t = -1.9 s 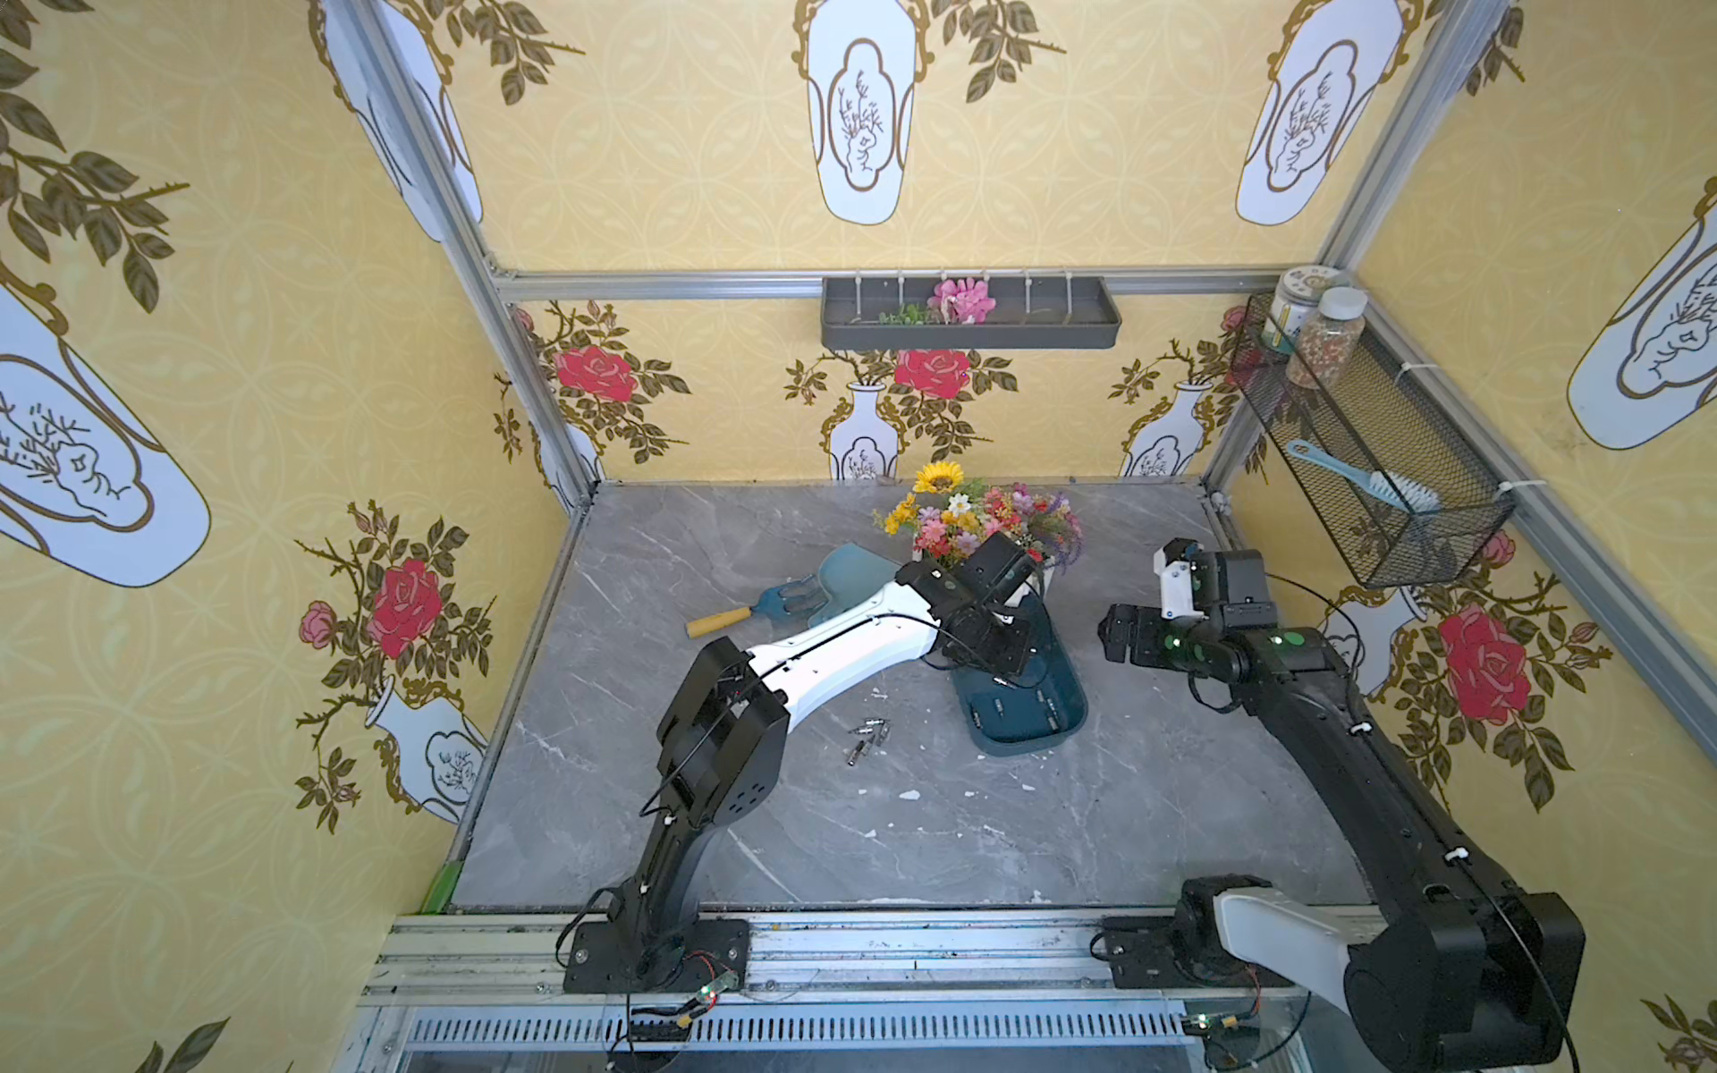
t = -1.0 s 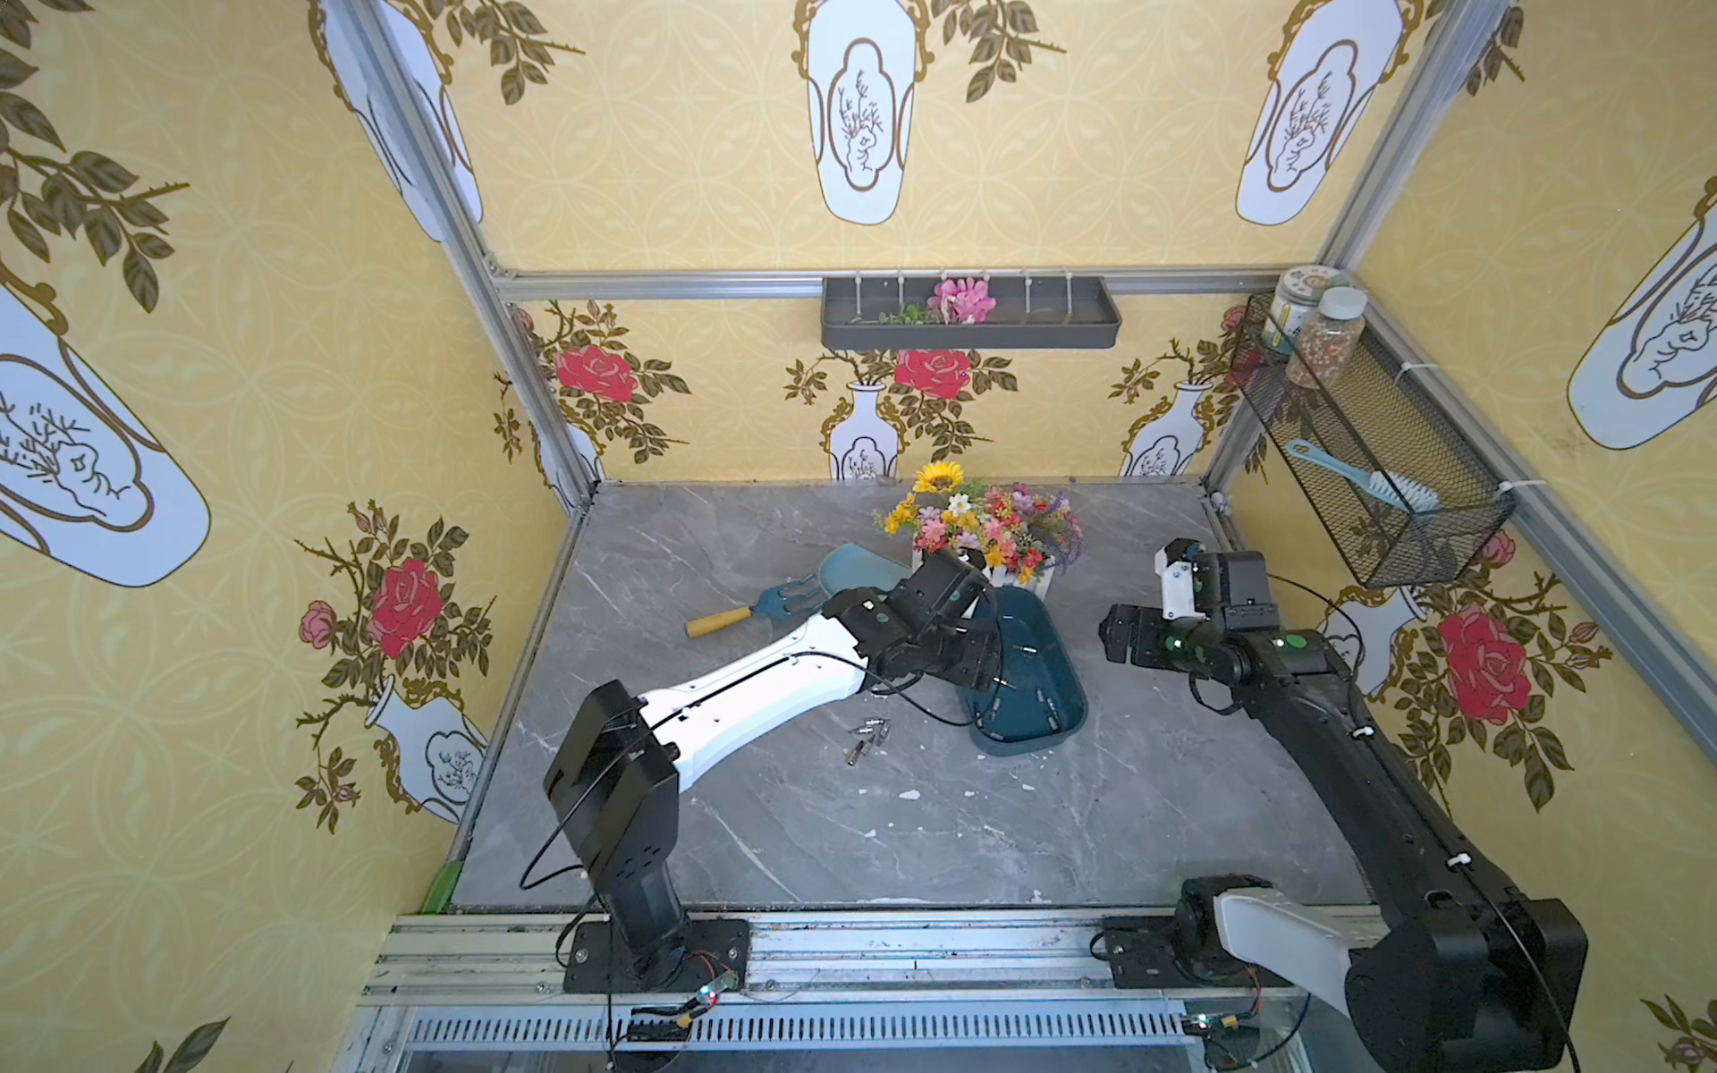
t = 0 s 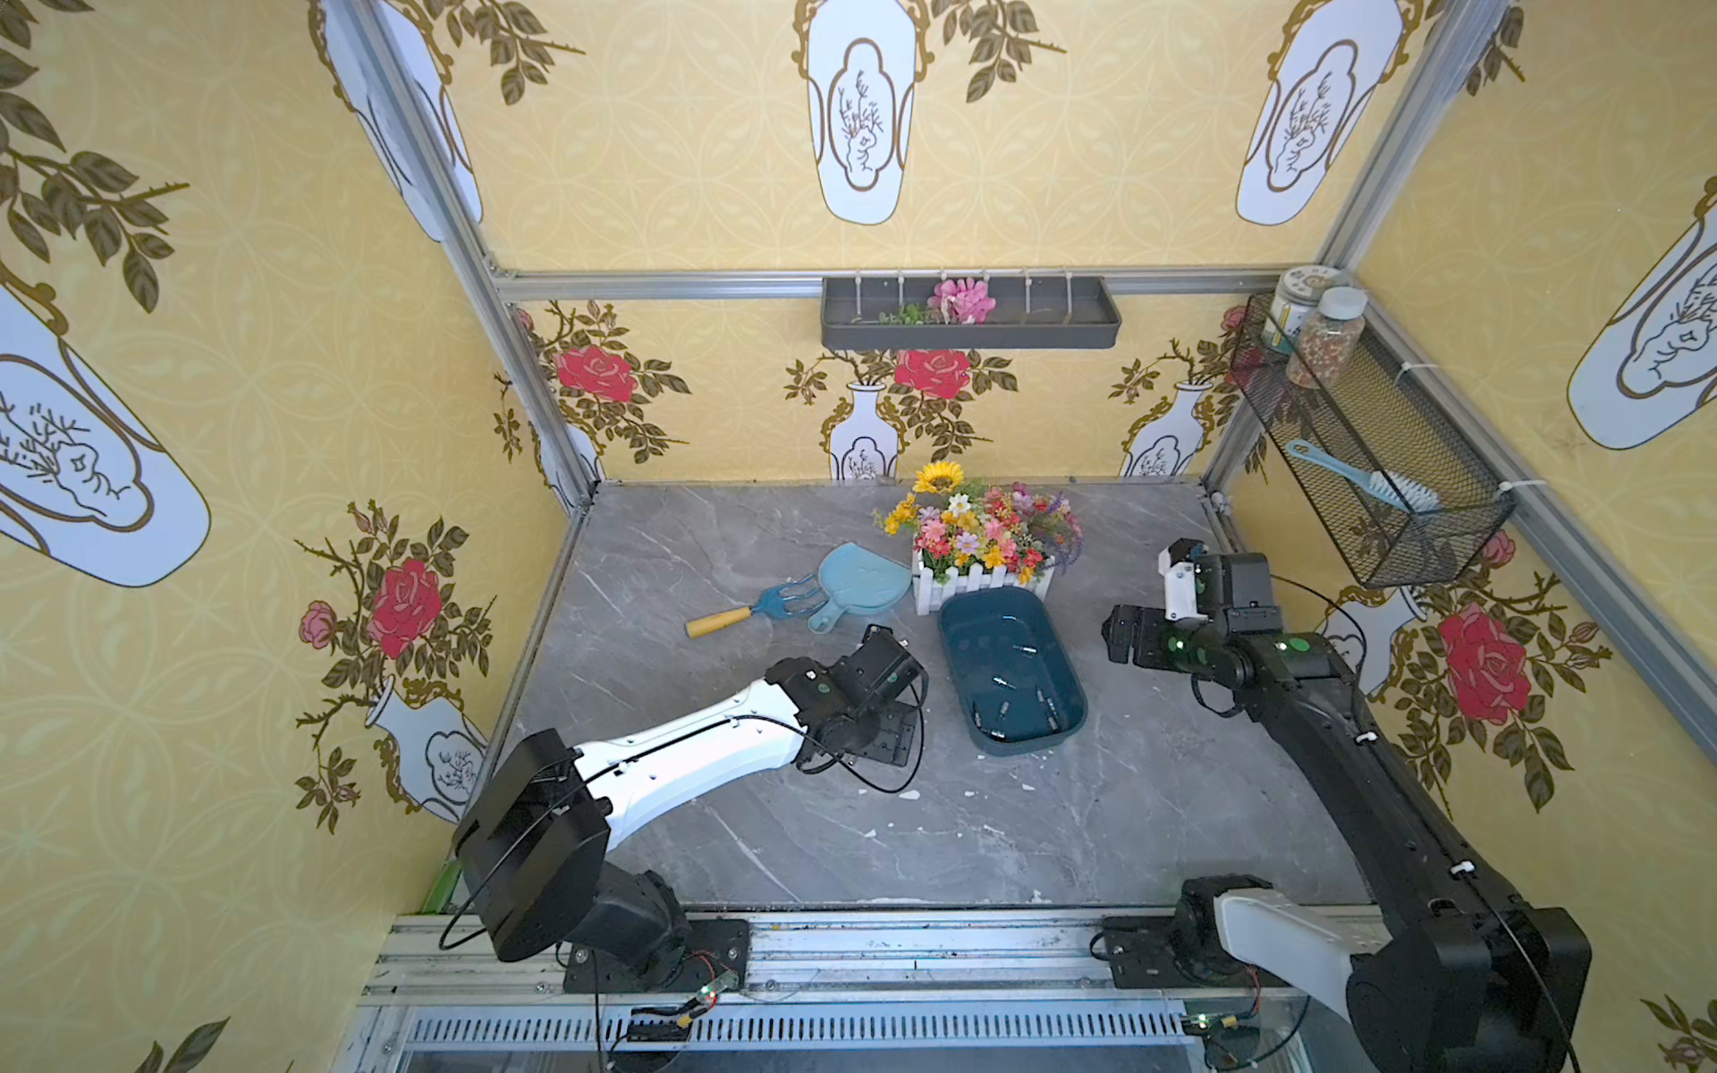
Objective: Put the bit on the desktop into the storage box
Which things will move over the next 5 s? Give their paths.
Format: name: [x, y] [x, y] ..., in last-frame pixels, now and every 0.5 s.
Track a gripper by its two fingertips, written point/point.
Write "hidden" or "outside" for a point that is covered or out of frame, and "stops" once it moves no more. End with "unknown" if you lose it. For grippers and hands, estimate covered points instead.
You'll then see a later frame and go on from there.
robot's left gripper: [845, 722]/[903, 737] [837, 754]/[878, 760] [838, 756]/[863, 760] [842, 761]/[862, 764] [846, 760]/[857, 762] [847, 756]/[857, 758] [874, 703]/[884, 704] [932, 665]/[943, 667] [982, 660]/[992, 662] [1005, 658]/[1014, 660] [1007, 659]/[1016, 662]

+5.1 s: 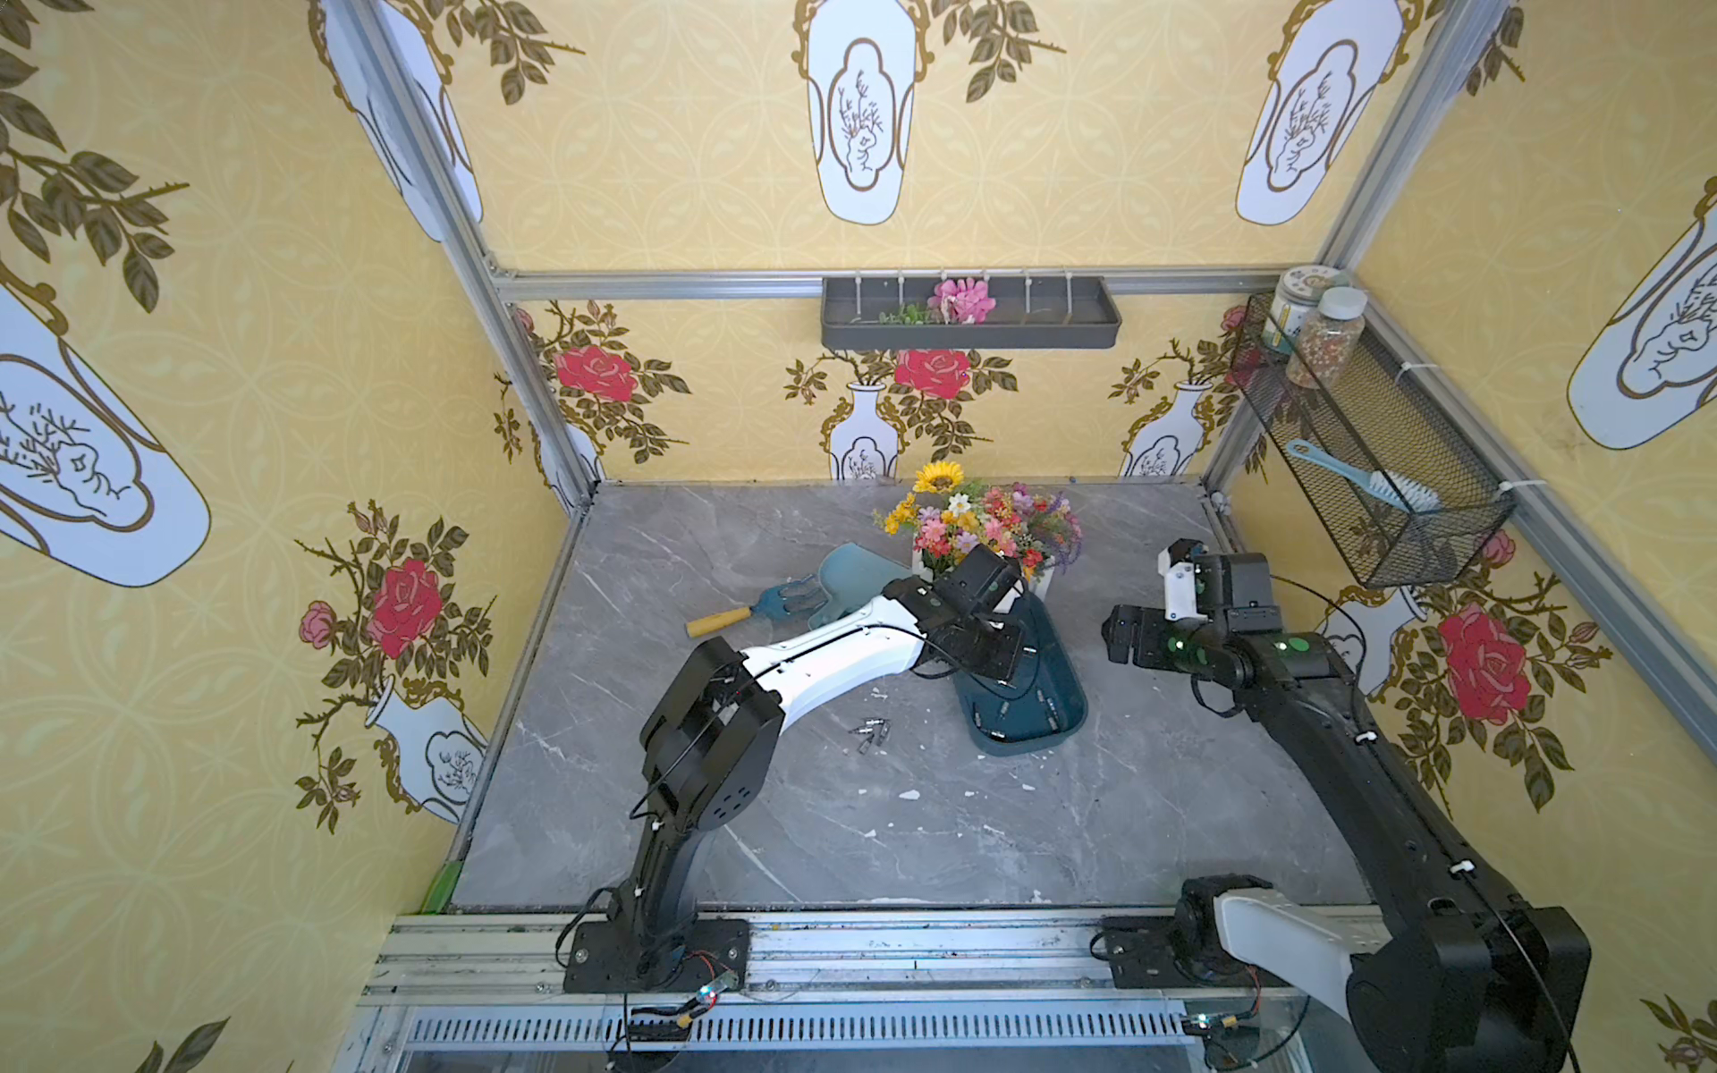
robot's left gripper: [1007, 659]/[1016, 662] [1000, 656]/[1018, 662] [973, 649]/[1008, 660] [907, 637]/[957, 653] [816, 627]/[889, 635] [768, 629]/[840, 619] [753, 636]/[822, 619] [748, 637]/[816, 618] stops
robot's right gripper: [1105, 629]/[1174, 638] [1105, 629]/[1174, 638] [1105, 629]/[1174, 638] [1101, 631]/[1169, 639] [1090, 632]/[1156, 640] [1009, 651]/[1073, 645] [904, 699]/[954, 674] [878, 724]/[921, 702] [878, 723]/[907, 709] [877, 727]/[902, 716] [877, 735]/[898, 725]

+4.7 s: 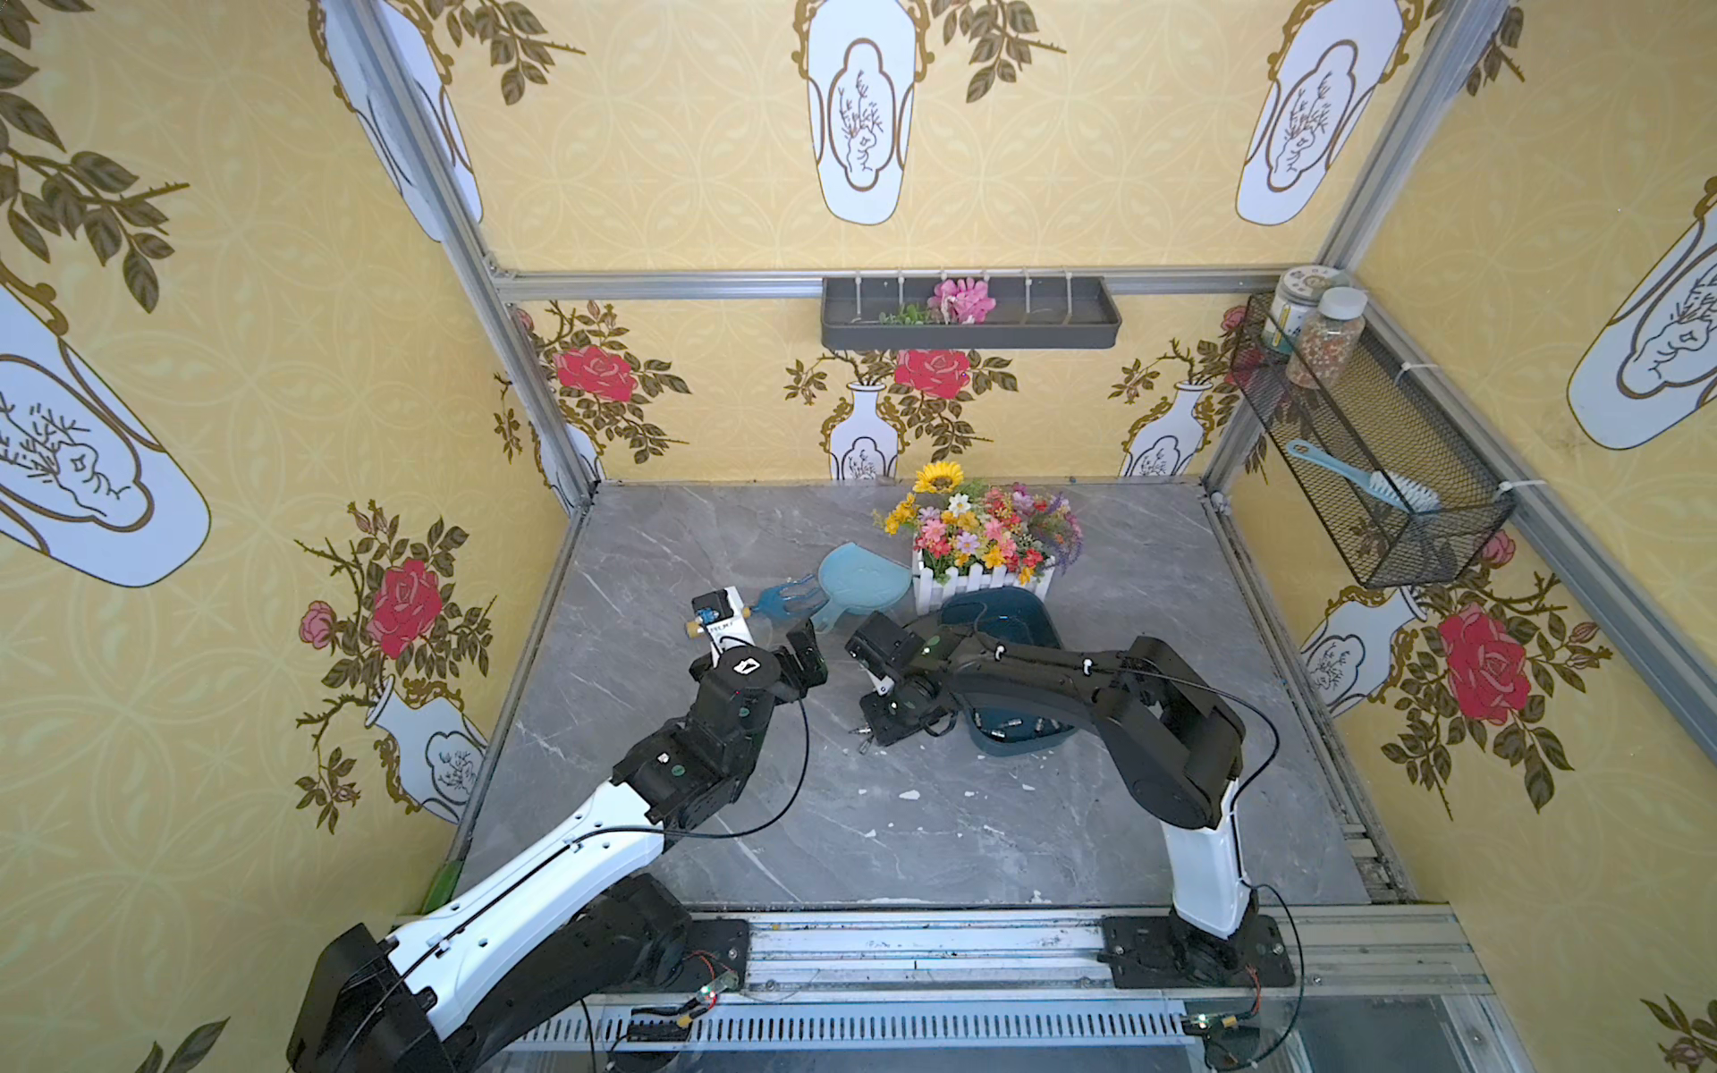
robot's left gripper: [740, 642]/[809, 622] [737, 644]/[805, 623] [734, 643]/[802, 622] [733, 644]/[801, 622] [732, 643]/[800, 621] [733, 642]/[801, 620] [733, 643]/[801, 621] [733, 643]/[801, 621] [733, 643]/[801, 620] [741, 646]/[810, 626] [782, 658]/[840, 652]
robot's right gripper: [877, 730]/[900, 720] [881, 734]/[898, 726] [892, 730]/[901, 726] [898, 726]/[906, 722] [921, 691]/[930, 688] [1002, 659]/[1012, 657] [1052, 663]/[1061, 663] [1049, 663]/[1066, 662] [1048, 658]/[1086, 656] [1079, 644]/[1145, 648] [1117, 635]/[1188, 651]

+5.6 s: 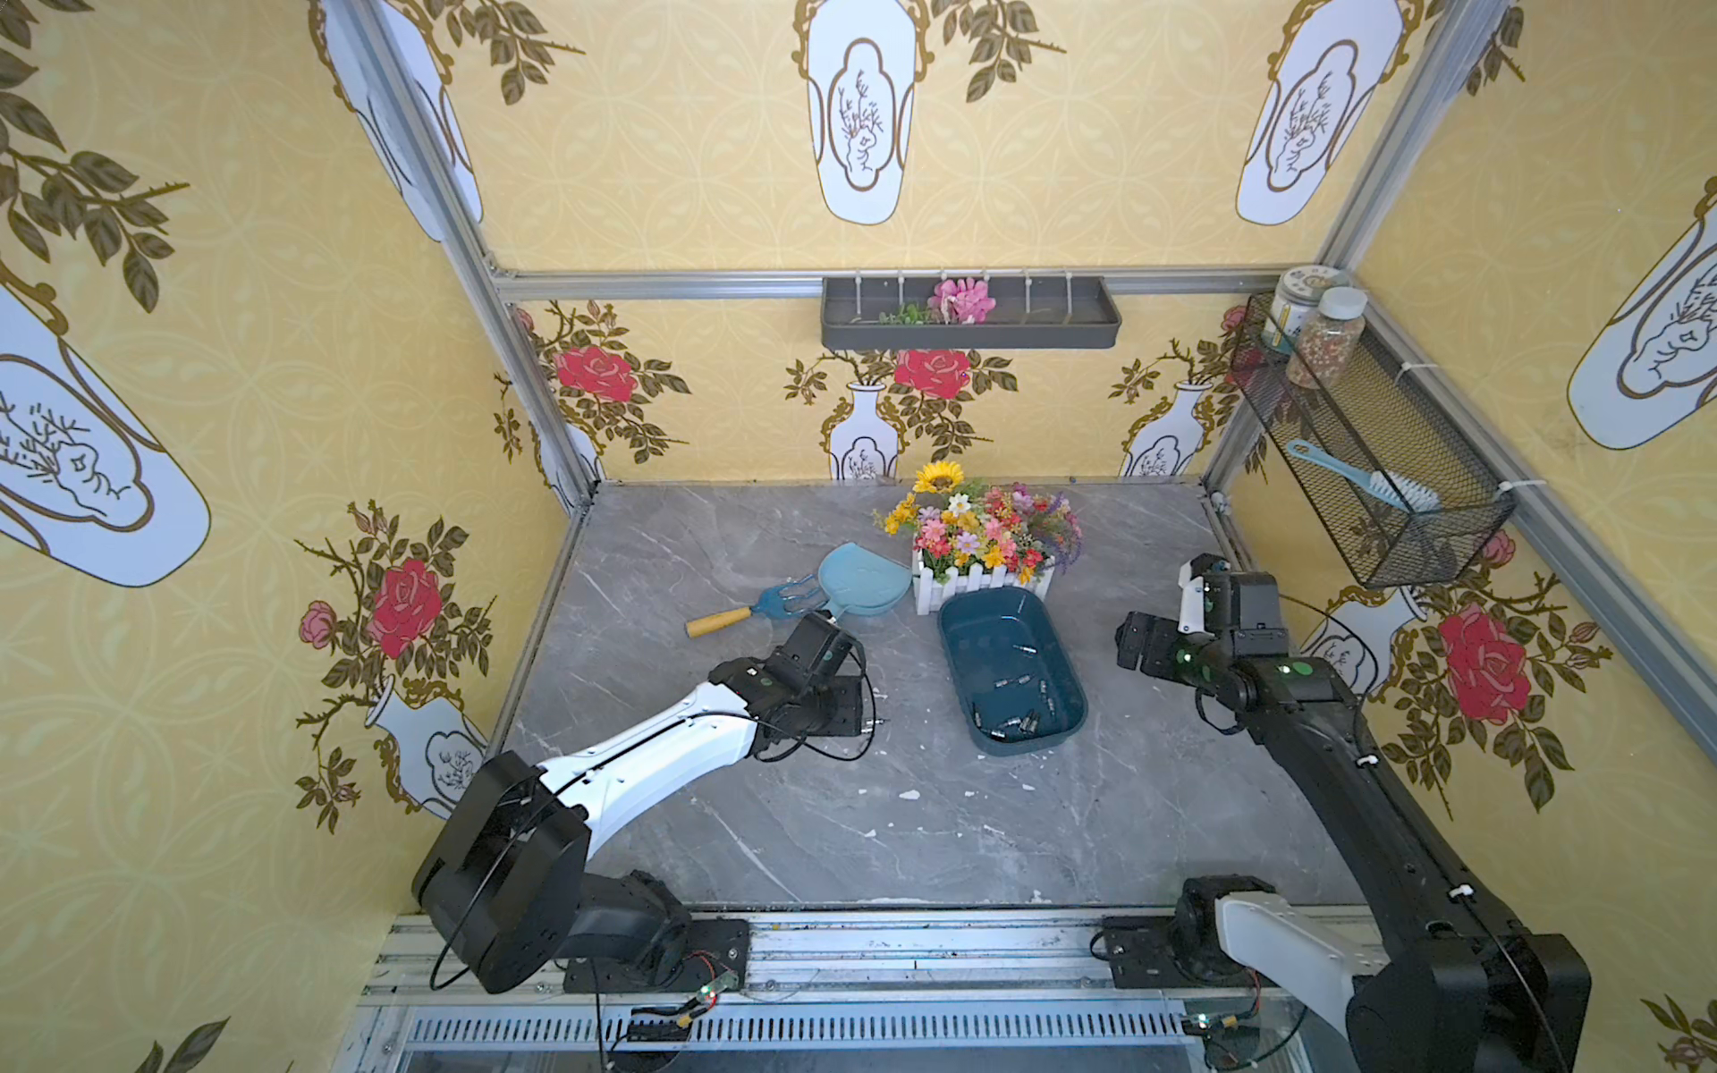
robot's left gripper: [823, 709]/[861, 709] [846, 725]/[874, 726] [854, 738]/[877, 741] [855, 744]/[875, 747] [860, 745]/[874, 748] [865, 748]/[874, 749] [872, 739]/[880, 741] [918, 684]/[926, 686] [1003, 630]/[1012, 634] [1048, 638]/[1056, 642] [1049, 645]/[1057, 650]

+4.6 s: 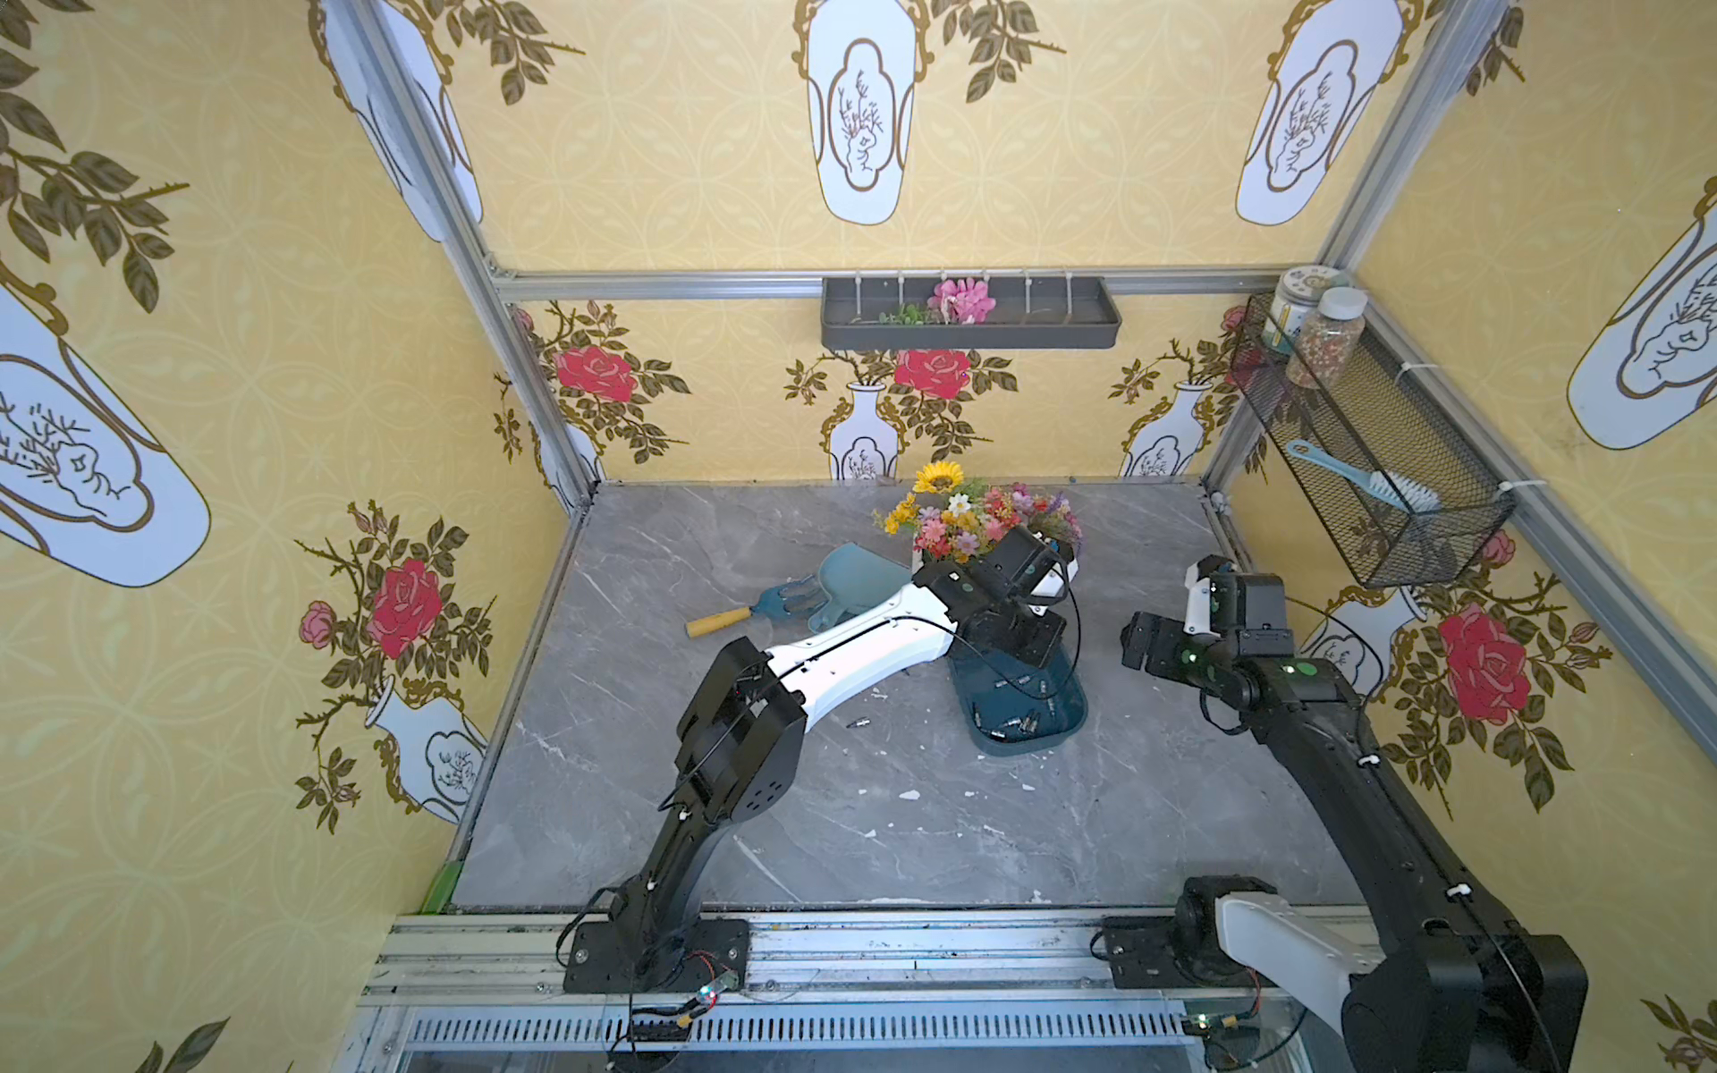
robot's left gripper: [1049, 641]/[1057, 645] [1049, 646]/[1057, 650] [1031, 638]/[1060, 653] [976, 642]/[1025, 671] [922, 656]/[977, 689] [875, 694]/[926, 723] [851, 709]/[887, 724] [850, 716]/[880, 729] [855, 722]/[867, 727] [858, 723]/[866, 726] [883, 697]/[891, 700]

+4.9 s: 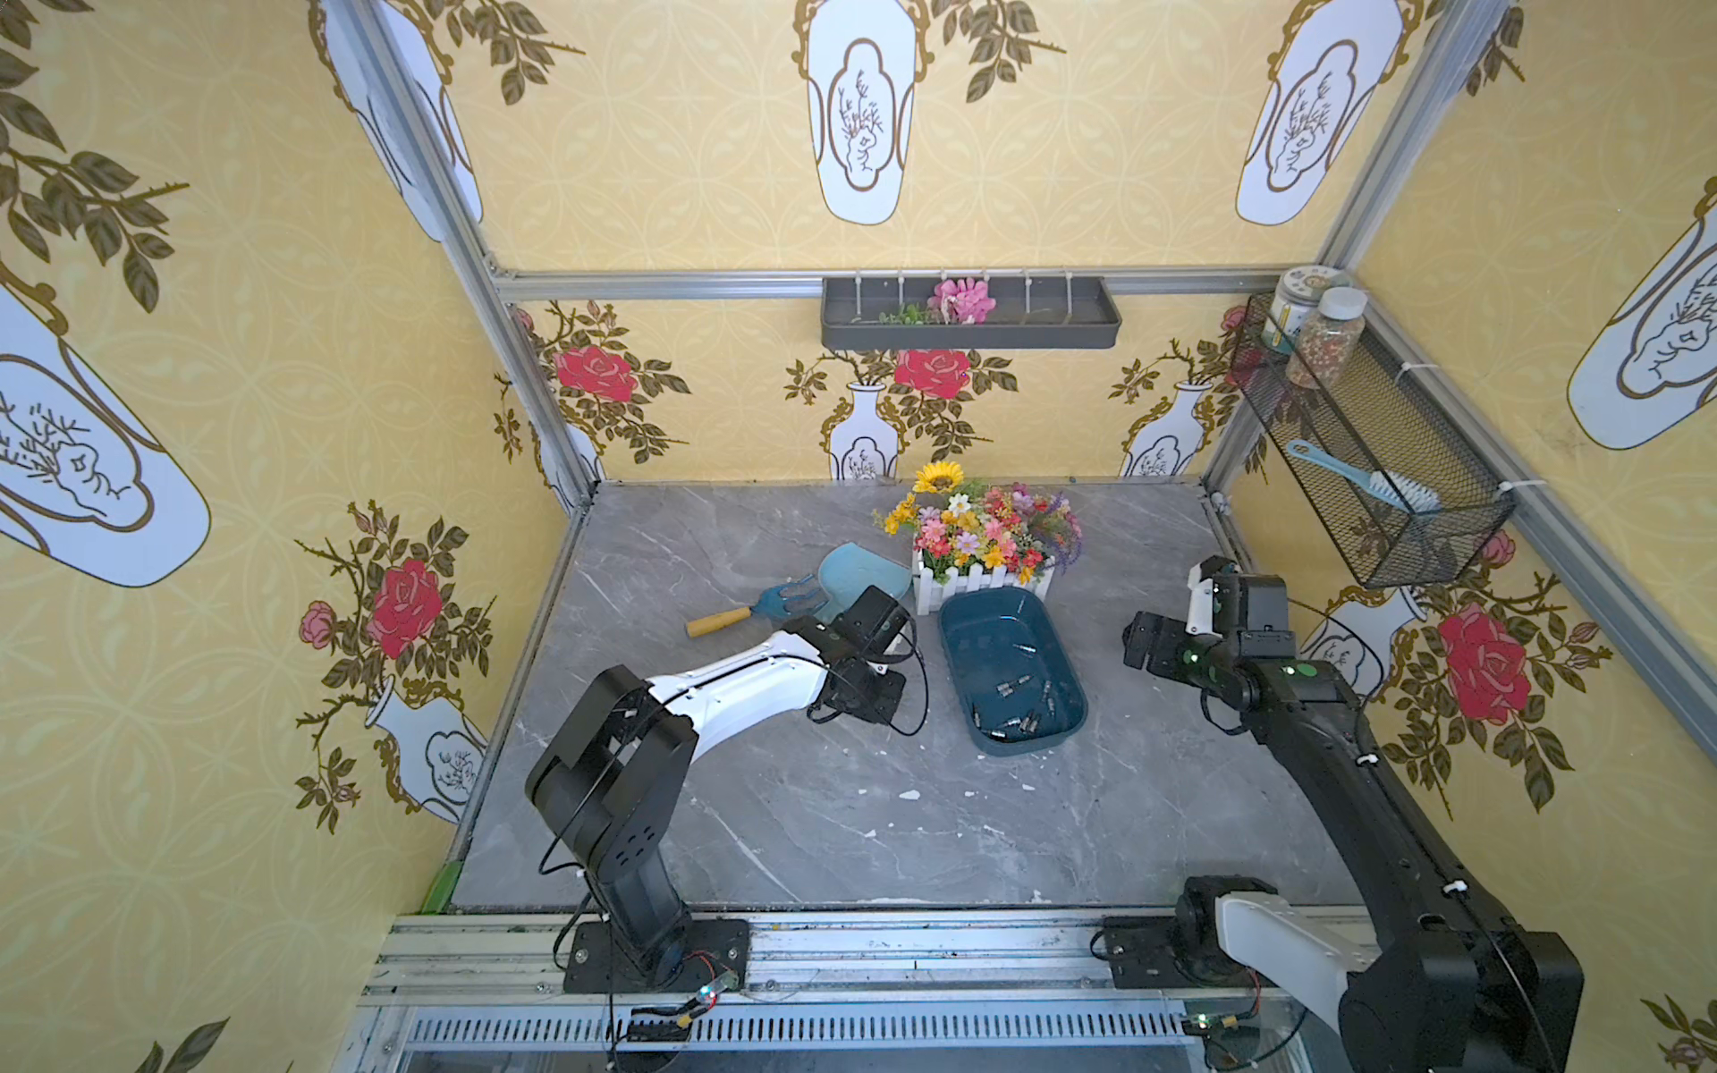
robot's left gripper: [876, 702]/[884, 705] [943, 667]/[952, 672] [1010, 652]/[1018, 657] [1023, 659]/[1031, 664] [1022, 661]/[1029, 666] [1011, 652]/[1033, 668] [972, 640]/[1015, 670] [885, 626]/[944, 656] [801, 626]/[867, 634] [763, 642]/[827, 631] [740, 650]/[800, 629]
robot's right gripper: [1126, 633]/[1195, 653] [1125, 634]/[1194, 653] [1125, 634]/[1193, 653] [1125, 634]/[1193, 653] [1125, 634]/[1192, 654] [1125, 635]/[1192, 654] [1125, 635]/[1192, 654] [1112, 633]/[1175, 653] [1111, 624]/[1173, 642] [1033, 629]/[1096, 632] [930, 652]/[992, 629]

